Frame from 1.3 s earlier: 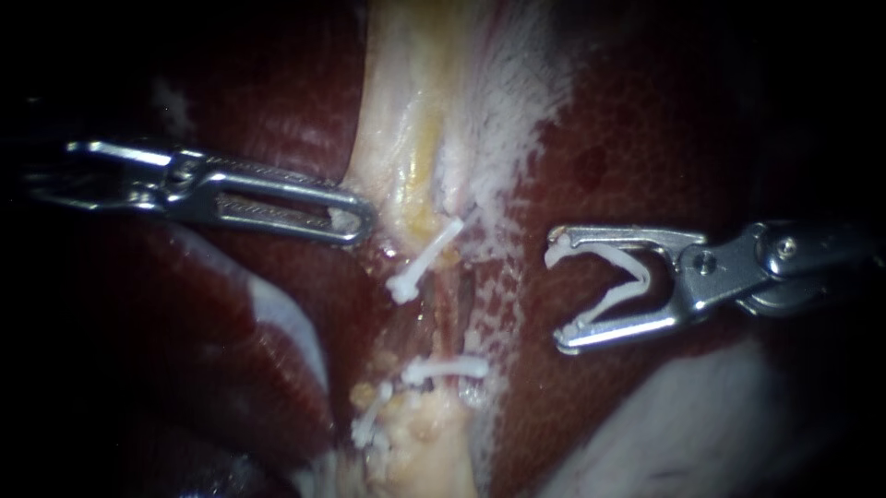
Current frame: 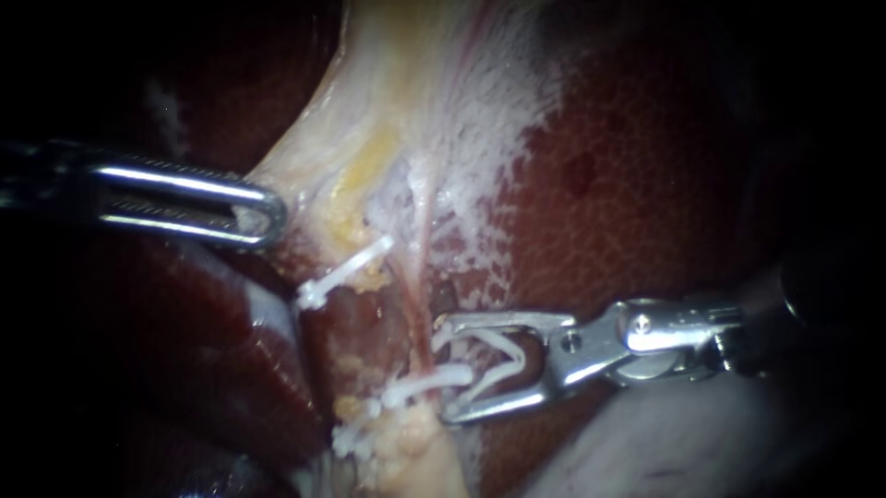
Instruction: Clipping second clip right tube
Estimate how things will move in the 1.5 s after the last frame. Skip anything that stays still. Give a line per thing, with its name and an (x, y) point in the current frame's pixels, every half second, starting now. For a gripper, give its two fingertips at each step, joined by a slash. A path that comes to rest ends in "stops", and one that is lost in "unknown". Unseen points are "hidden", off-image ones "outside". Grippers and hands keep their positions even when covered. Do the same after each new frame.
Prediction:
white surgical clip: (480, 361) (438, 375) (433, 393) (433, 381)
right gripper: (438, 322)/(444, 416) (395, 332)/(399, 427) (389, 356)/(393, 445) (385, 362)/(386, 403)

